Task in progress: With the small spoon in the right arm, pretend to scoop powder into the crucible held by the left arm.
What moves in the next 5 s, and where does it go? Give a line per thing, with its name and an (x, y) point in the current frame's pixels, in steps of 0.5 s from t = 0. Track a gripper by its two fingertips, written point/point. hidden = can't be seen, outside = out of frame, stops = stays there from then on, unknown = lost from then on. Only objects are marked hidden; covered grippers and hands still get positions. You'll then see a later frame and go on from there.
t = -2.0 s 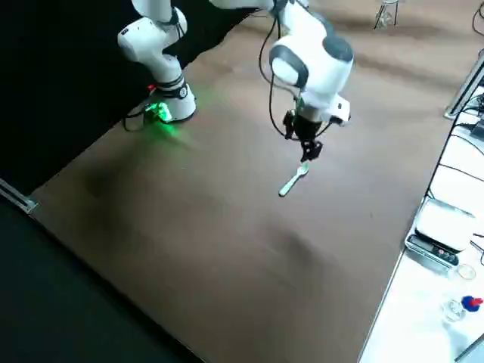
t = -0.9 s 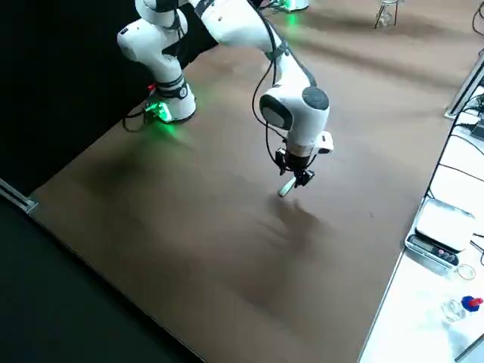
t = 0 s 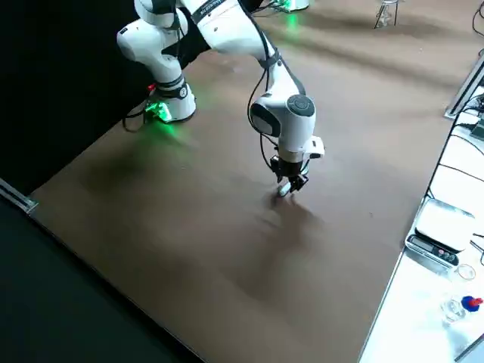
small pale green spoon: (295, 179) (295, 179) (294, 178) (294, 177) (299, 161) (310, 131) (319, 104) (320, 95) (321, 86) (326, 79) (336, 74)
small white crucible: hidden hidden hidden (389, 5) (386, 12) (380, 25) (374, 36) (376, 38) stops
left gripper: (279, 182)/(292, 192) (281, 187)/(293, 194) (282, 187)/(291, 193) (282, 186)/(289, 191) (288, 169)/(293, 171) (299, 138)/(303, 137) (309, 109)/(312, 105) (310, 98)/(313, 95) (311, 88)/(314, 84) (315, 80)/(318, 76) (324, 76)/(327, 71)
right gripper: outside outside outside (388, 5)/(390, 2) (385, 12)/(387, 9) (378, 25)/(381, 22) (373, 36)/(375, 33) (374, 38)/(376, 34) stops

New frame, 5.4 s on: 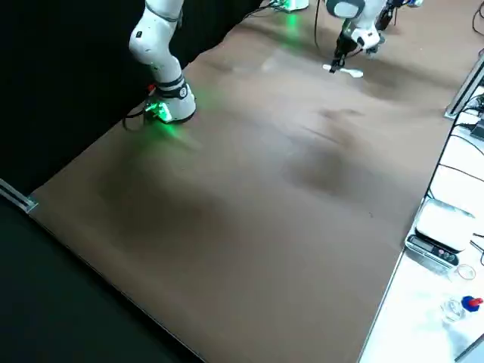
small pale green spoon: (344, 71) (347, 47) (351, 32) (354, 28) (357, 24) (360, 22) (363, 20) (364, 19) (362, 25) (352, 51) (326, 104)
small white crucible: (377, 39) (372, 42) (369, 43) (370, 43) (371, 42) (371, 42) (371, 41) (376, 39) (383, 36) (392, 33) hidden
left gripper: (332, 73)/(335, 68) (335, 49)/(338, 44) (338, 33)/(341, 28) (341, 28)/(344, 23) (343, 23)/(348, 18) (346, 22)/(351, 17) (349, 20)/(353, 15) (351, 19)/(355, 14) (350, 26)/(354, 21) (340, 52)/(343, 47) (313, 107)/(317, 102)
right gripper: (376, 39)/(378, 36) (371, 42)/(373, 38) (368, 43)/(371, 39) (369, 42)/(371, 38) (369, 42)/(372, 38) (370, 41)/(372, 37) (371, 40)/(373, 36) (375, 38)/(377, 34) (382, 35)/(384, 32) (390, 32)/(392, 28) outside

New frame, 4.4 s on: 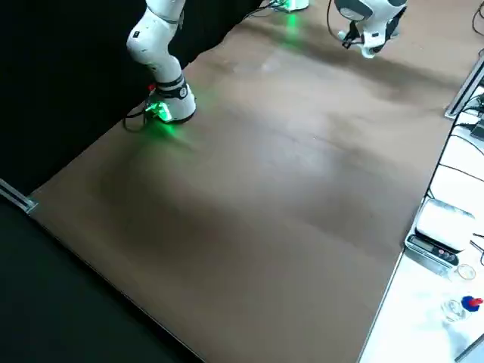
small pale green spoon: (358, 40) (331, 94) (316, 123) (304, 147) (292, 171) stops
left gripper: (345, 42)/(349, 36) (318, 96)/(322, 91) (304, 127)/(309, 125) (293, 152)/(298, 154) (281, 177)/(288, 182) (279, 175)/(289, 184) (279, 169)/(291, 182) (291, 136)/(304, 142) (304, 103)/(316, 101) (301, 78)/(310, 76) (295, 55)/(301, 54)

